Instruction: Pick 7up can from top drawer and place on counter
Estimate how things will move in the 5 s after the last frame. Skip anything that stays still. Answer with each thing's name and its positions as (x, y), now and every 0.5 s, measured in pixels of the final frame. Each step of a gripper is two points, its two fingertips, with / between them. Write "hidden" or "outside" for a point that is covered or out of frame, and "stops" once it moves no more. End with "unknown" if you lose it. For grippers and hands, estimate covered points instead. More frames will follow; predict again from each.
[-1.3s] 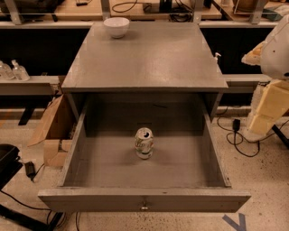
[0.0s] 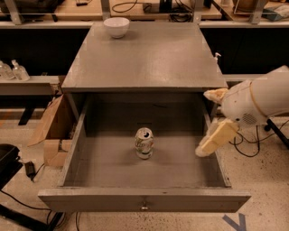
7up can: (144, 143) (144, 143) (144, 143) (144, 143) (144, 143) (144, 143) (142, 143) (141, 142) (140, 117) (137, 79) (131, 50)
robot gripper with yellow fingers: (197, 153)/(204, 94) (181, 157)/(193, 102) (173, 158)/(188, 106) (163, 158)/(177, 109) (143, 158)/(155, 112) (134, 158)/(144, 119) (130, 153)/(137, 124) (130, 146)/(134, 128) (127, 120)/(132, 101) (122, 81)/(129, 59) (115, 49)/(123, 30)

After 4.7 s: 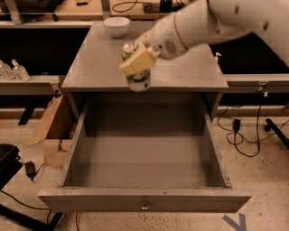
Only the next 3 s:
7up can: (137, 66) (129, 42) (121, 18) (135, 33) (141, 41) (143, 47) (145, 53)
robot gripper with yellow fingers: (121, 68)/(128, 46) (112, 40)/(120, 23) (103, 12)/(113, 0) (120, 27)/(128, 17) (127, 36)/(134, 27) (129, 43)/(136, 33) (131, 49)/(137, 39)

